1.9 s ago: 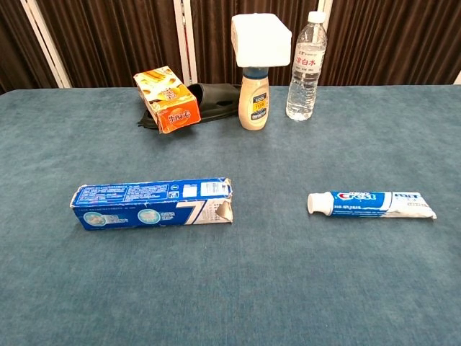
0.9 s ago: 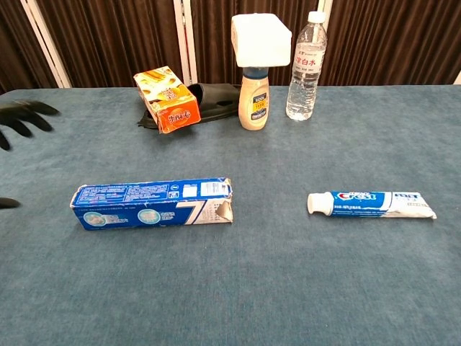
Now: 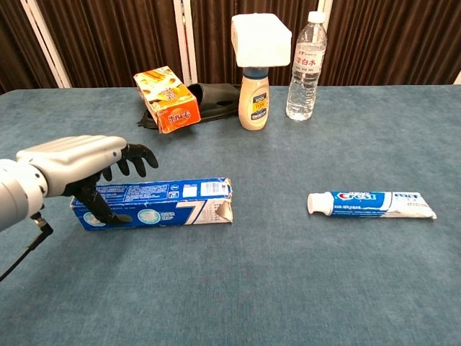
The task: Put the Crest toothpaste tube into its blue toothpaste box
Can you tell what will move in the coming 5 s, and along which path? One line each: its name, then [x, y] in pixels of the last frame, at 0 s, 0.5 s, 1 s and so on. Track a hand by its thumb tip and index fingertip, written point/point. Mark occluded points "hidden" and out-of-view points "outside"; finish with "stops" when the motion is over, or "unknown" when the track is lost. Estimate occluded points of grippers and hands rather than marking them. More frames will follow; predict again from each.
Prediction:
blue toothpaste box: [153, 204] [153, 203] [138, 170] [126, 102] [127, 63] [124, 58] [123, 57] [124, 58] [135, 63] [155, 69] [172, 67]
Crest toothpaste tube: [371, 205] [371, 205] [371, 205] [371, 205] [371, 205] [371, 205] [372, 206] [374, 201] [385, 133] hidden hidden
left robot hand: [130, 219]/[156, 166] [140, 215]/[154, 180] [126, 183]/[138, 148] [108, 122]/[121, 79] [103, 88]/[117, 38] [101, 83]/[112, 32] [100, 82]/[110, 30] [101, 83]/[111, 31] [111, 88]/[121, 39] [131, 95]/[139, 48] [148, 94]/[155, 46]
right robot hand: outside outside outside [460, 195]/[416, 136] [412, 211]/[370, 159] [392, 220]/[353, 175] [388, 220]/[362, 188] [384, 212]/[370, 187] [393, 147]/[382, 117] outside outside

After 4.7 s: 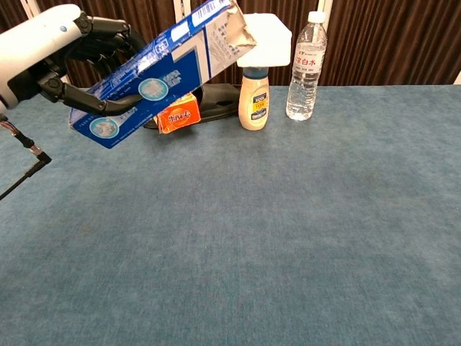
blue toothpaste box: [164, 71] [178, 64] [188, 61] [208, 59] [233, 55] [253, 58] [291, 58] [312, 56] [310, 46] [313, 23] [244, 12]
Crest toothpaste tube: hidden hidden hidden [353, 2] [380, 4] [402, 6] [409, 5] [409, 3] hidden hidden hidden
left robot hand: [140, 97]/[148, 50] [153, 92]/[161, 43] [163, 86]/[174, 38] [184, 84]/[195, 36] [208, 78]/[219, 31] [229, 80]/[237, 34] [265, 84]/[271, 35] [285, 83]/[289, 34] [284, 74]/[288, 26] [290, 45]/[294, 4] outside

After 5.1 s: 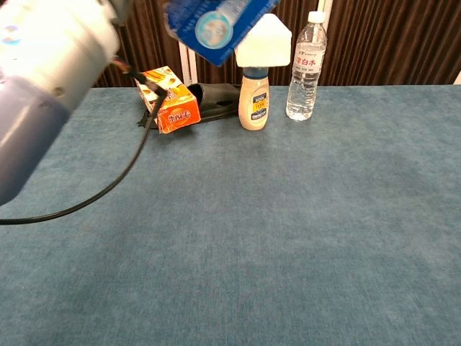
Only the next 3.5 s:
blue toothpaste box: [227, 11] [140, 4] hidden hidden [119, 3] [151, 75] [156, 168] [166, 203]
left robot hand: outside outside outside outside outside [138, 118]/[146, 63] [137, 181]/[153, 133] [139, 202]/[163, 153]

